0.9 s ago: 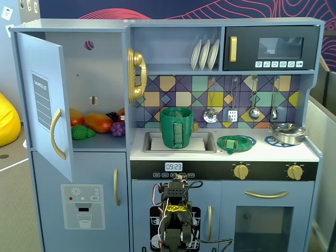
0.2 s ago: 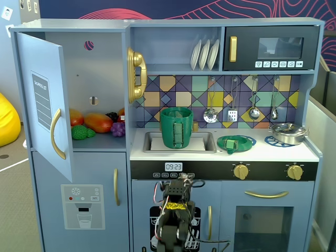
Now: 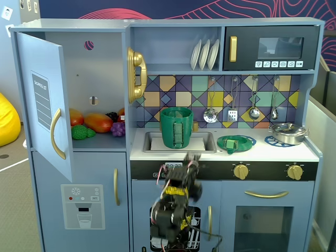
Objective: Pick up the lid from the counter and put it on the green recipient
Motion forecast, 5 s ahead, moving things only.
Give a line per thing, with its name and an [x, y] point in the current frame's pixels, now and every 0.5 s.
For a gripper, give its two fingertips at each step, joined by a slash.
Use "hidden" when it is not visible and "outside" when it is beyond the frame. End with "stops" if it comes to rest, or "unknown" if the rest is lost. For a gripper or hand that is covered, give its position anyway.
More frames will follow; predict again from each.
green lid: [235, 144] [235, 144] [235, 144] [235, 144] [235, 144] [234, 144] [235, 140] [232, 122] [210, 107] [188, 104] [181, 107]
black robot gripper: [190, 177]/[195, 179] [209, 144]/[226, 148] [219, 145]/[237, 151] [223, 142]/[241, 147] [225, 140]/[240, 144] [225, 141]/[236, 144] [226, 138]/[234, 140] [224, 121]/[232, 123] [203, 107]/[213, 108] [182, 104]/[192, 104] [177, 107]/[187, 107]

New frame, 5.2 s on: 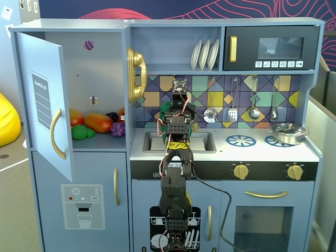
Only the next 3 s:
black robot gripper: [174, 108]/[184, 108] [173, 109]/[183, 109] [172, 111]/[184, 111] [170, 109]/[188, 109] [172, 122]/[190, 124] [172, 158]/[184, 159] [172, 187]/[180, 187]

